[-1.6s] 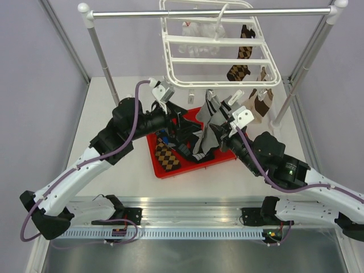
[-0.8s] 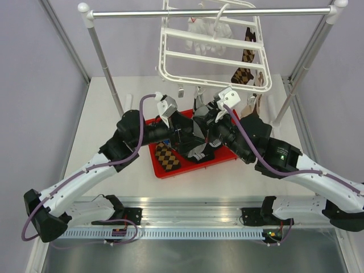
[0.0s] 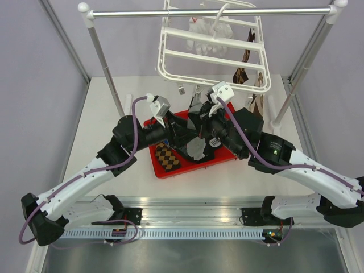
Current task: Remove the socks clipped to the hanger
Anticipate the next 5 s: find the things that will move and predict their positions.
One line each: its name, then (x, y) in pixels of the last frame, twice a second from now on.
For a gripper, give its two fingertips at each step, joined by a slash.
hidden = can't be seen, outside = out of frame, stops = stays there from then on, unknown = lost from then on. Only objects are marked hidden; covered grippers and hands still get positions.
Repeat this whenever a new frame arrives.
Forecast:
grey sock with black stripes: (200, 127) (200, 123) (201, 119) (202, 117) (202, 118) (202, 117) (201, 117) (201, 117) (195, 125) (192, 132) (190, 137)
grey sock with black stripes: (196, 117) (198, 115) (200, 113) (200, 112) (201, 114) (201, 114) (201, 114) (201, 113) (201, 113) (205, 112) (207, 112)
brown and beige sock: (249, 113) (248, 112) (247, 109) (249, 105) (250, 109) (246, 109) (249, 110) stops
robot's left gripper: (195, 123)/(201, 131) (197, 128)/(197, 128) (193, 120)/(193, 120) (194, 121)/(194, 121) (194, 120)/(194, 120) (195, 120)/(195, 120) (195, 119)/(195, 119) (194, 120)/(194, 120) (194, 120)/(194, 120) (192, 118)/(192, 118) (180, 124)/(194, 126)
robot's right gripper: (189, 113)/(189, 113) (189, 112)/(189, 112) (197, 124)/(216, 114) (216, 112)/(236, 106) (220, 105)/(240, 103) (218, 92)/(238, 89) (211, 96)/(228, 89) (215, 93)/(230, 88) (219, 89)/(222, 88) stops

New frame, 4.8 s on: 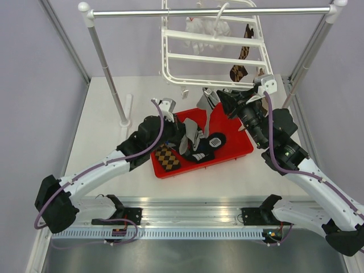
grey sock with black stripes: (191, 135) (188, 140) (185, 144) (184, 146) (184, 146) hidden hidden hidden hidden hidden hidden
grey sock with black stripes: (208, 111) (206, 114) (204, 117) (203, 119) (204, 115) (204, 113) (204, 113) (208, 115) stops
brown and beige sock: (250, 110) (249, 109) (248, 108) (247, 107) (247, 107) (247, 107) (250, 109) (252, 110) (255, 108) (257, 107) (259, 106)
brown and beige sock: (262, 94) (260, 94) (258, 93) (257, 92) (257, 92) (257, 92) (259, 93) (263, 92) (263, 88) stops
white socks with red trim: (207, 35) (207, 34) (208, 33) (208, 32) (208, 32) (208, 32) (207, 33) (203, 38) (197, 37) stops
robot's left gripper: (188, 126)/(188, 126) (177, 124)/(194, 128) (185, 125)/(200, 133) (193, 123)/(210, 131) (195, 119)/(215, 125) (199, 118)/(204, 119) (203, 120)/(203, 120) (206, 121)/(206, 121) stops
robot's right gripper: (220, 90)/(223, 89) (219, 90)/(222, 89) (216, 89)/(220, 88) (216, 88)/(219, 87) (215, 87)/(218, 86) (214, 87)/(218, 86) (217, 87)/(222, 85) (221, 95)/(238, 91) (223, 106)/(237, 99) (207, 102)/(220, 95) (213, 94)/(226, 86)

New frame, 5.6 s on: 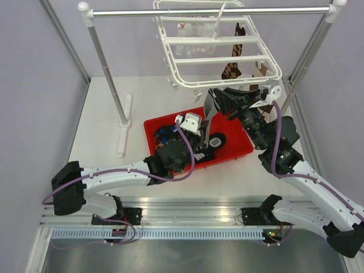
white clip hanger: (216, 43) (216, 43) (215, 42) (214, 42) (211, 38) (210, 37) (209, 37) (209, 37) (207, 36) (212, 37) (212, 39)
grey sock with black stripes: (209, 115) (207, 123) (202, 129) (201, 133) (204, 136) stops
brown and beige sock: (259, 106) (259, 106) (258, 106) (251, 108) hidden hidden hidden hidden hidden hidden hidden
brown and beige sock: (262, 86) (262, 86) (262, 88) (260, 94) (250, 104) (244, 109) (240, 111) (237, 111) (237, 111) (239, 111) hidden
brown argyle sock: (234, 53) (234, 53) (234, 54) (243, 55) (251, 62) (249, 66) (248, 68) (253, 70) (247, 69) (255, 70) (255, 73)
white socks with red trim: (196, 38) (196, 38) (196, 38) (206, 36) (215, 34) (219, 33) (221, 32) (222, 32) (223, 32) (228, 32) (228, 34)
robot's left gripper: (208, 120)/(208, 120) (206, 122)/(206, 122) (190, 113)/(190, 113) (181, 117)/(193, 119) (196, 124)/(210, 131) (216, 139)/(231, 150) (215, 130)/(230, 142) (222, 123)/(234, 132) (225, 126)/(225, 126) (216, 121)/(216, 121) (203, 118)/(203, 118)
robot's right gripper: (216, 88)/(221, 86) (217, 88)/(221, 86) (211, 89)/(215, 87) (199, 90)/(204, 88) (179, 78)/(184, 76) (169, 77)/(174, 75) (168, 78)/(173, 76) (168, 79)/(173, 77) (167, 79)/(172, 77) (162, 85)/(177, 80) (159, 93)/(182, 83)

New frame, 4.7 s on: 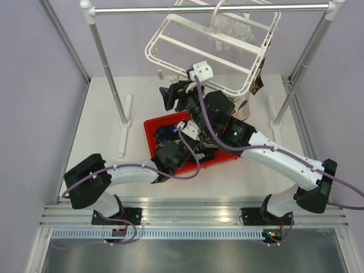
white clip hanger: (214, 37) (211, 39) stops
brown and beige sock: hidden (205, 124) (202, 120) (196, 116) (193, 113) (190, 110) (187, 108) (186, 107) stops
brown and beige sock: (241, 110) hidden (233, 115) (231, 116) (230, 115) (232, 114) (234, 112) (233, 112) (236, 113) stops
brown argyle sock: (258, 71) (253, 75) (250, 80) (254, 82) (258, 82) (260, 81) stops
white socks with red trim: (231, 31) (226, 35) (223, 38) (230, 39) (237, 40) (239, 41) (241, 41) (238, 41) stops
robot's left gripper: (211, 121)/(211, 121) (200, 116)/(200, 116) (194, 113)/(194, 113) (191, 113)/(191, 113) (181, 106)/(181, 106) (178, 105)/(178, 105) (178, 101)/(178, 101) stops
robot's right gripper: (162, 87)/(179, 81) (163, 100)/(185, 88) (193, 118)/(213, 105) (196, 129)/(213, 111) (197, 142)/(212, 120) (194, 138)/(210, 120) (203, 117)/(218, 101) (205, 108)/(220, 90) (209, 102)/(217, 92) (207, 103)/(221, 88) (205, 102)/(218, 85)

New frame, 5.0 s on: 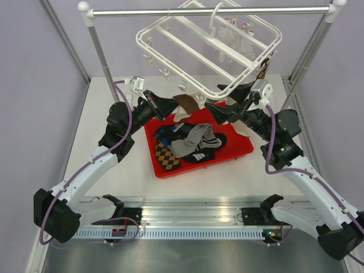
brown and beige sock: (186, 105) (186, 108) (184, 109) (184, 109) (180, 115) (184, 125) (189, 132) stops
brown and beige sock: (237, 113) (224, 116) (214, 121) (216, 121) (206, 119) (211, 119) (209, 121) (210, 123) (209, 120) (205, 117) (204, 116)
brown argyle sock: (262, 80) (260, 90) (258, 95) (260, 96) (258, 97) (257, 97) (254, 97) (260, 97) (254, 97) (258, 98) (260, 98)
white socks with red trim: (237, 42) (241, 47) (247, 50) (249, 49) (255, 48) (253, 48) (258, 47) (254, 48) (258, 48) (256, 48) (253, 49)
robot's left gripper: (180, 100)/(180, 100) (182, 102)/(182, 102) (184, 102)/(184, 102) (185, 103)/(185, 103) (185, 103)/(185, 103) (179, 110)/(184, 109) (177, 115)/(187, 118) (189, 114)/(197, 120) (205, 116)/(210, 125) (209, 120)/(209, 120) (206, 117)/(206, 117)
robot's right gripper: (205, 102)/(218, 85) (204, 97)/(211, 88) (185, 102)/(192, 92) (188, 97)/(195, 89) (194, 91)/(194, 91) (192, 91)/(192, 91) (188, 92)/(188, 92) (188, 89)/(188, 89) (187, 89)/(187, 89) (187, 89)/(187, 88) (182, 102)/(199, 87)

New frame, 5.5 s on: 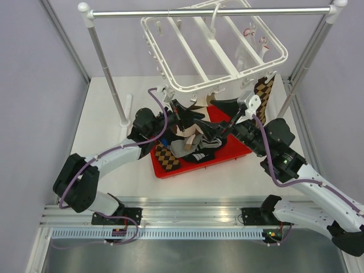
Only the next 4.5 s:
brown and beige sock: (204, 114) (203, 114) (200, 114) (200, 113) (202, 116) (203, 120) stops
brown argyle sock: (262, 98) (258, 95) (260, 93) (253, 100) (258, 97) (257, 96) (258, 92) (255, 94) (259, 89) (262, 88)
white socks with red trim: (250, 49) (247, 48) (247, 48) (249, 48) (247, 49) (242, 47) (243, 47) (238, 45) stops
robot's right gripper: (195, 119)/(210, 102) (194, 129)/(207, 110) (203, 123)/(217, 105) (207, 102)/(218, 87) (204, 97)/(210, 80) (206, 103)/(212, 88) (213, 98)/(220, 84) (213, 96)/(220, 84) (217, 96)/(227, 84) (222, 85)/(234, 80)

